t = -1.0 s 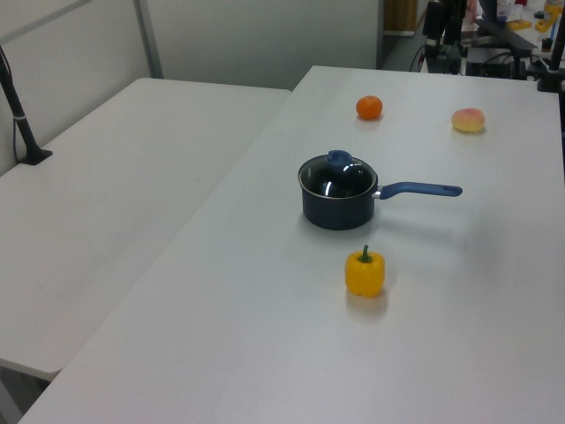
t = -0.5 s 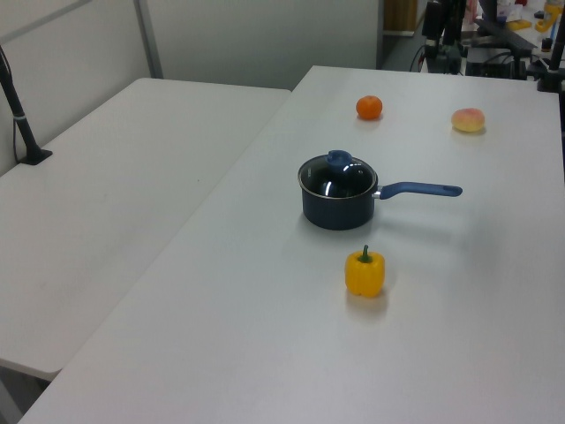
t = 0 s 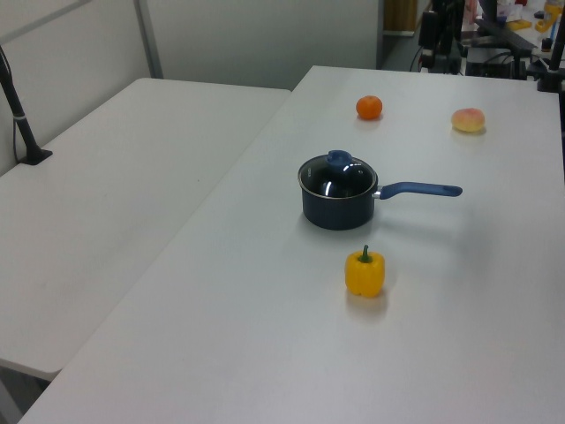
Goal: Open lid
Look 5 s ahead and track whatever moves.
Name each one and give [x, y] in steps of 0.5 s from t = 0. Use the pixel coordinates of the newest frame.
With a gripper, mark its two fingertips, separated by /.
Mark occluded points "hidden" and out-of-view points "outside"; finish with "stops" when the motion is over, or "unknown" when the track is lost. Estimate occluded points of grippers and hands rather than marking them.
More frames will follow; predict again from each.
glass lid with blue knob: [338, 175] [338, 175] [338, 175] [338, 175] [338, 175] [337, 176] [332, 178] [331, 172] [345, 144] [398, 116] [447, 131]
gripper: [442, 55]/[426, 69] [407, 77]/[390, 91] [372, 97]/[352, 109] [359, 128]/[339, 144] [345, 147]/[324, 163] [344, 152]/[325, 169] [339, 162]/[327, 174] [337, 158]/[325, 170] [350, 126]/[338, 137] [405, 91]/[397, 104] [452, 115]/[448, 130]

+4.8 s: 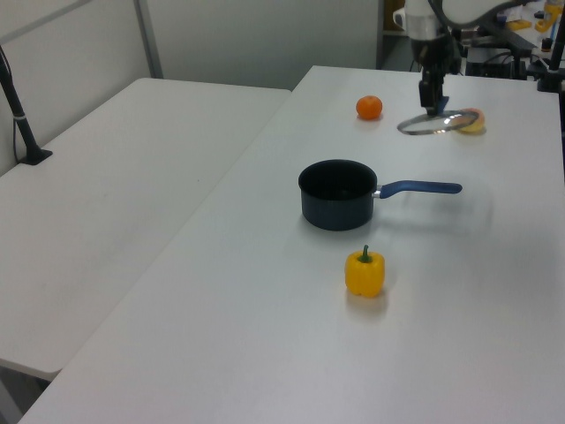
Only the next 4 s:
glass lid with blue knob: [438, 119] [463, 156] [454, 176] [449, 183] [447, 188] stops
gripper: [438, 103]/[433, 117] [460, 140]/[458, 156] [454, 159]/[449, 175] [449, 166]/[444, 182] [450, 165]/[443, 187] [452, 127]/[440, 152] [444, 70]/[425, 89] [442, 52]/[420, 65] [428, 47]/[412, 59]

